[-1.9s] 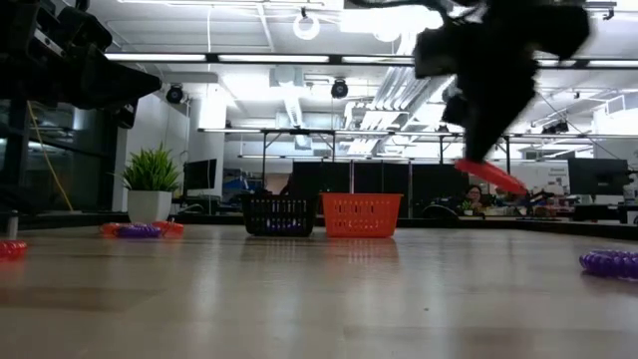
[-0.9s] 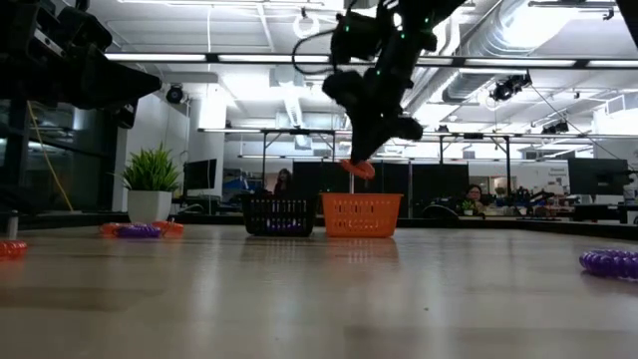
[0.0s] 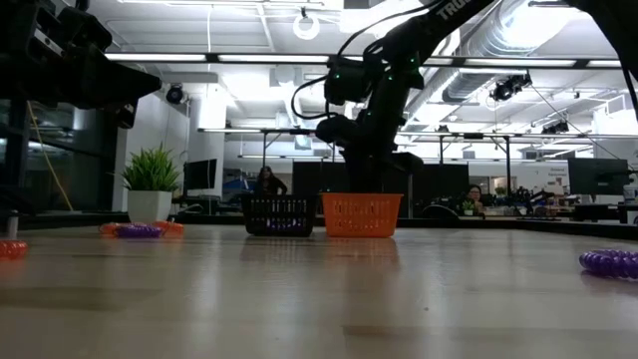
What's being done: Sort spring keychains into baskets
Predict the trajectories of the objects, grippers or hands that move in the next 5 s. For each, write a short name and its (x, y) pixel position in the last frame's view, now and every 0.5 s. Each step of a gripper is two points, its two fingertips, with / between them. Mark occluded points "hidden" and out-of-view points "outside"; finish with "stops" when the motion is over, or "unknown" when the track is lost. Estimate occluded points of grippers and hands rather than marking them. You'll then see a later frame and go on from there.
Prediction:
purple spring keychain: (615, 263) (615, 263) (615, 263) (615, 263) (615, 263) (613, 262) (607, 259) (517, 209) (355, 134) (279, 108) hidden
robot's right gripper: (351, 200)/(357, 203) (363, 176)/(372, 180) (480, 160)/(477, 166) (599, 184)/(565, 192) (626, 248)/(579, 247) (621, 299)/(575, 290) (615, 302)/(601, 299) (504, 230)/(501, 229) (340, 120)/(339, 120) (271, 135)/(272, 135) (291, 165)/(292, 166)

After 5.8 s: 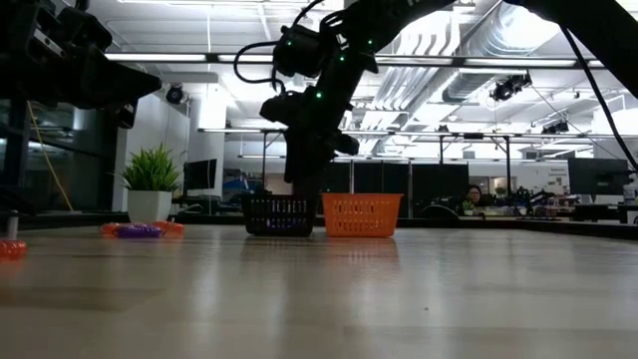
robot's right gripper: (288, 180)/(295, 182) (272, 170)/(283, 174) (276, 169)/(290, 173) (320, 161)/(328, 169) (491, 159)/(482, 175) outside outside outside outside outside (503, 168)/(502, 168)

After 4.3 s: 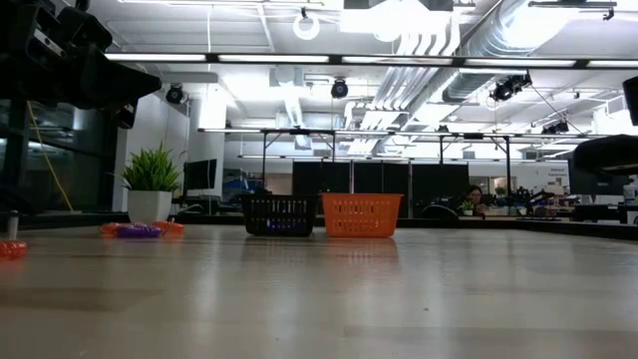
purple spring keychain: hidden (625, 218) (410, 136) (306, 139) (282, 176) (286, 185) hidden hidden hidden hidden hidden
robot's right gripper: outside (623, 225)/(618, 225) (388, 112)/(388, 112) (292, 124)/(293, 124) (282, 162)/(283, 163) (281, 167)/(285, 168) (280, 166)/(288, 169) (327, 161)/(327, 171) (426, 87)/(413, 102) outside outside

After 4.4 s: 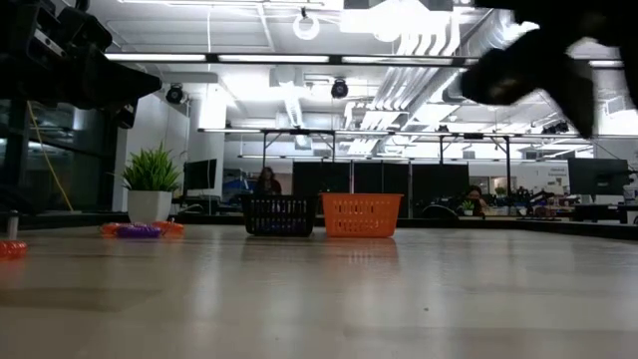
orange spring keychain: hidden hidden hidden hidden hidden (570, 173) (458, 147) (346, 127) (349, 160) (353, 192) hidden
robot's right gripper: outside/(593, 132) outside outside outside outside (608, 210)/(601, 210) (369, 98)/(368, 99) (352, 129)/(354, 130) (345, 171)/(348, 172) (358, 191)/(362, 192) (357, 192)/(364, 193)

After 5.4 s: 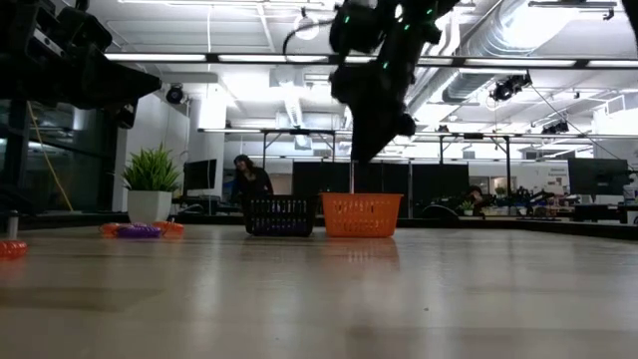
robot's left gripper: (158, 88)/(158, 88) (158, 88)/(158, 88) (158, 88)/(158, 88) (159, 88)/(159, 88) (159, 88)/(158, 88) (158, 88)/(158, 88) (158, 88)/(158, 88) (158, 88)/(158, 88) (165, 110)/(165, 110) (183, 127)/(183, 127) (154, 168)/(160, 166)
robot's right gripper: (354, 163)/(360, 166) (389, 140)/(386, 147) (470, 138)/(462, 147) (505, 108)/(493, 120) (521, 101)/(506, 111) (532, 124)/(517, 132) stops

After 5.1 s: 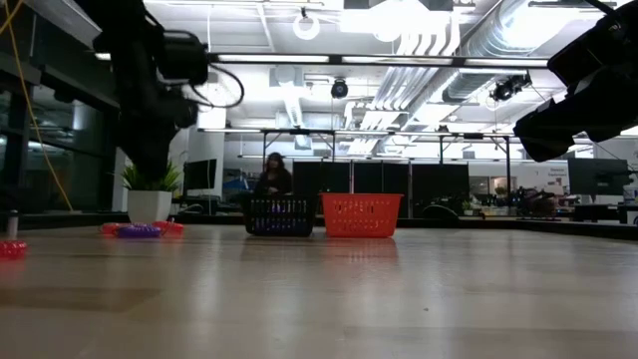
purple spring keychain: (141, 229) (141, 229) (141, 229) (141, 229) (141, 229) (142, 229) (157, 219) (199, 182) (252, 169) (277, 186) hidden
orange spring keychain: (119, 229) (119, 229) (119, 229) (119, 229) (119, 229) (117, 229) (106, 230) (96, 230) stops
orange spring keychain: (165, 228) (165, 228) (165, 228) (165, 228) (165, 228) (167, 228) (175, 229) (183, 229) stops
robot's left gripper: (151, 175)/(159, 173) (144, 205)/(153, 206) (142, 218)/(148, 222) (141, 227)/(146, 230) (141, 229)/(146, 231) (142, 230)/(144, 231) (147, 227)/(147, 227) (194, 182)/(195, 182) (258, 161)/(259, 160) (271, 186)/(272, 186) (268, 187)/(275, 185)

